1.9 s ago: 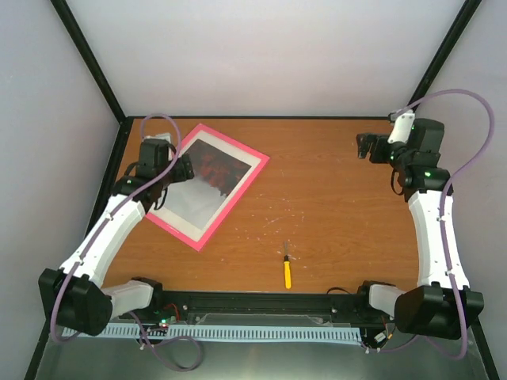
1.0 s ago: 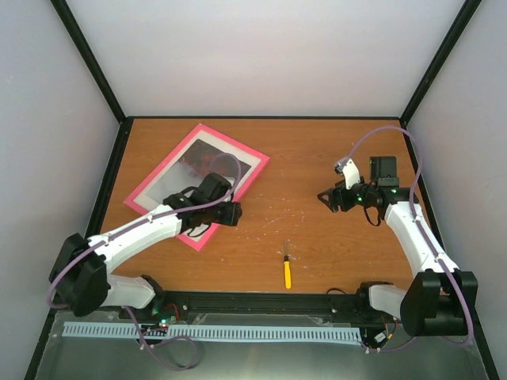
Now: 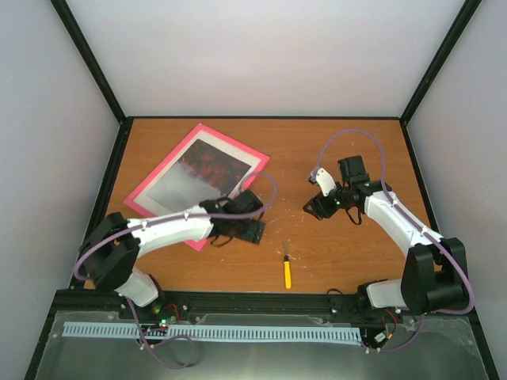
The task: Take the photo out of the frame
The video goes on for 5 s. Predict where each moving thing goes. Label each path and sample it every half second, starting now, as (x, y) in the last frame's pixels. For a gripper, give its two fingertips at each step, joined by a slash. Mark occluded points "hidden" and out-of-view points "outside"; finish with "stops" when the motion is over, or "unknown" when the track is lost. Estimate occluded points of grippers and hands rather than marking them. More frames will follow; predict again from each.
pink picture frame: (199, 183) (202, 185) (206, 187) (209, 188) (221, 187) (234, 187) (239, 186) (238, 182) (254, 164) (270, 145) (298, 114)
robot's left gripper: (237, 224)/(260, 232) (225, 194)/(242, 198) (224, 203)/(235, 207) (241, 209)/(245, 211) (254, 199)/(258, 201) (260, 197)/(263, 199) (260, 198)/(264, 201) (250, 186)/(262, 196) (217, 128)/(245, 145) (192, 117)/(225, 133) (186, 122)/(219, 137)
robot's right gripper: (304, 209)/(317, 198) (305, 206)/(318, 195) (305, 206)/(318, 195) (307, 207)/(317, 192) (305, 205)/(306, 182) (292, 194)/(287, 174) (285, 186)/(278, 172) (279, 174)/(277, 170) (292, 174)/(289, 168) (310, 146)/(310, 139) (337, 131)/(341, 126)

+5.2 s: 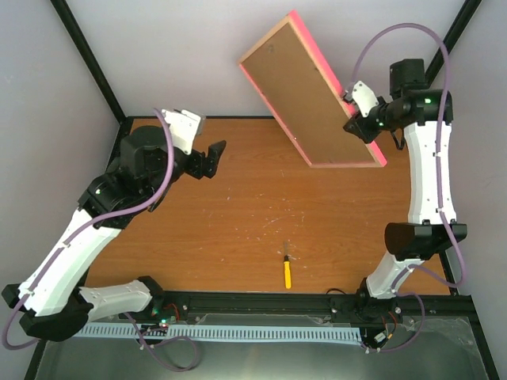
pink picture frame: (308, 104) (318, 101) (312, 143) (306, 167) (300, 171) (302, 177) (301, 177) (285, 178) (273, 179) (269, 180) (266, 181)
robot's left gripper: (193, 128)/(225, 143) (201, 135)/(231, 150) (209, 144)/(237, 158) (223, 173)/(248, 184) (230, 194)/(254, 200) (236, 195)/(255, 196) (243, 194)/(256, 195) (229, 204)/(241, 204) (224, 203)/(227, 203) (223, 199)/(226, 199) (213, 195)/(234, 194)
robot's right gripper: (345, 128)/(349, 124) (352, 127)/(355, 126) (340, 165)/(342, 167) (339, 179)/(340, 182) (333, 188)/(333, 191) (333, 197)/(336, 202) (334, 199)/(340, 204) (311, 198)/(322, 200) (305, 198)/(317, 200) (308, 194)/(329, 194) (316, 186)/(338, 180)

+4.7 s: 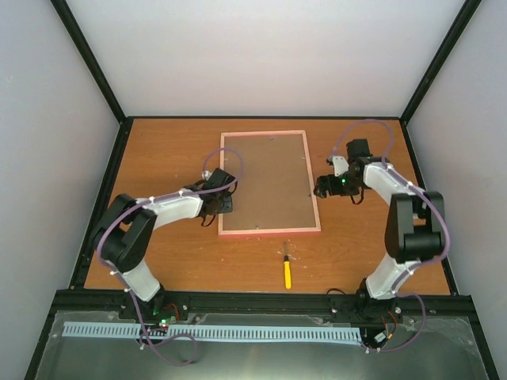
yellow-handled screwdriver: (287, 267) (287, 267) (287, 267) (286, 266) (283, 265) (281, 237) (280, 202) (280, 194) (280, 193) (284, 198) (283, 213)
robot's left gripper: (214, 203)/(225, 202) (234, 211)/(254, 214) (270, 248)/(286, 256) (281, 256)/(293, 263) (284, 254)/(289, 257) (282, 244)/(285, 245) (280, 186)/(283, 186) (280, 177)/(283, 177) (274, 177)/(277, 177) (244, 189)/(269, 195) (246, 210)/(256, 230)
robot's right gripper: (314, 193)/(336, 191) (314, 192)/(335, 185) (317, 192)/(337, 185) (317, 192)/(337, 185) (318, 191)/(338, 184) (317, 190)/(336, 184) (307, 193)/(318, 186) (284, 207)/(288, 198) (278, 209)/(279, 207) (287, 204)/(288, 202) (295, 227)/(296, 223)

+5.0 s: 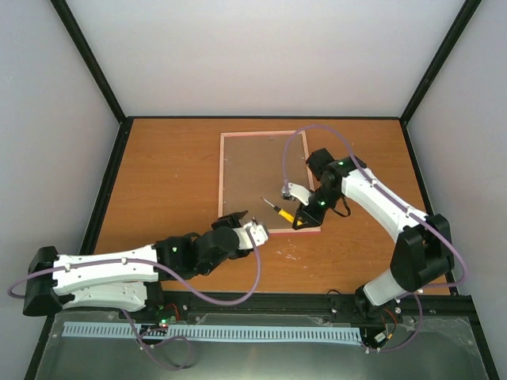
yellow-handled screwdriver: (283, 213) (272, 227) (272, 237) (273, 236) (281, 218) (282, 210) (279, 208) (292, 203) (303, 200) stops
robot's left gripper: (246, 211)/(256, 230) (266, 220)/(266, 238) (268, 224)/(266, 236) (267, 227)/(266, 230) (276, 210)/(278, 214) (280, 208)/(283, 211) (279, 207)/(282, 210) (274, 202)/(283, 212) (216, 204)/(234, 203) (212, 215)/(223, 212) (219, 212)/(223, 211)
robot's right gripper: (294, 227)/(296, 224) (288, 240)/(289, 237) (287, 249)/(288, 245) (286, 252)/(288, 241) (281, 217)/(284, 200) (280, 214)/(282, 201) (283, 211)/(285, 201) (283, 206)/(284, 203) (306, 201)/(308, 200) stops

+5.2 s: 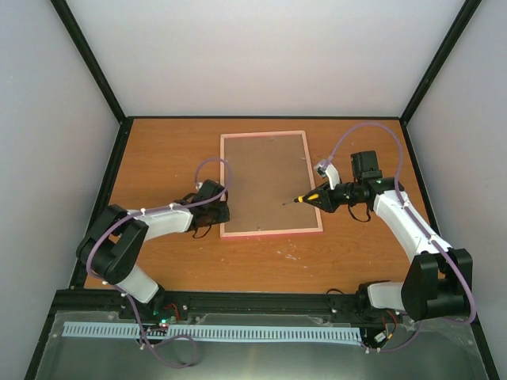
pink picture frame: (268, 182) (279, 206) (278, 207) (278, 207) (278, 207) (278, 207) (278, 207) (278, 207) (276, 209) stops
yellow-handled screwdriver: (304, 199) (295, 207) (260, 208) (249, 213) (246, 215) (245, 215) (242, 216) (248, 209) (268, 196) (292, 187) (294, 190)
robot's left gripper: (222, 214)/(226, 214) (228, 235)/(232, 235) (227, 238)/(231, 237) (227, 238)/(231, 237) (227, 238)/(231, 237) (227, 238)/(231, 237) (227, 238)/(231, 237) (227, 237)/(231, 237) (226, 238)/(230, 237) (218, 212)/(233, 209) (224, 210)/(230, 209)
robot's right gripper: (304, 199)/(306, 197) (296, 205)/(297, 203) (260, 208)/(261, 206) (246, 215)/(248, 213) (244, 218)/(246, 215) (243, 216)/(245, 213) (241, 216)/(243, 214) (242, 213)/(245, 210) (259, 198)/(261, 194) (293, 190)/(296, 187) (292, 192)/(295, 190)

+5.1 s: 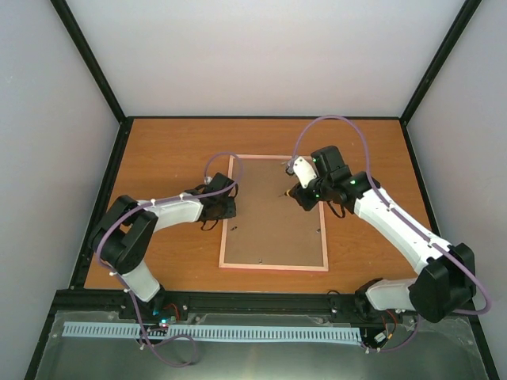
pink picture frame: (273, 211) (269, 216) (264, 224) (264, 226) (264, 226) (264, 226) (264, 226) (264, 224) (268, 214) (272, 207) (272, 207)
yellow-handled screwdriver: (295, 191) (281, 184) (245, 185) (233, 190) (232, 190) (231, 188) (242, 183) (264, 183) (291, 198) (293, 220) (296, 223)
robot's left gripper: (224, 210)/(229, 209) (220, 218)/(223, 218) (215, 227)/(219, 226) (215, 227)/(218, 227) (215, 228)/(218, 227) (215, 228)/(218, 227) (215, 228)/(218, 227) (212, 228)/(215, 228) (219, 209)/(223, 209) (218, 195)/(232, 195) (211, 235)/(229, 234)
robot's right gripper: (291, 193)/(294, 190) (278, 186)/(281, 183) (236, 189)/(238, 186) (230, 191)/(232, 189) (228, 192)/(230, 190) (228, 190)/(230, 188) (237, 184)/(240, 182) (262, 179)/(265, 177) (287, 201)/(289, 197) (291, 221)/(292, 218) (295, 224)/(296, 221)

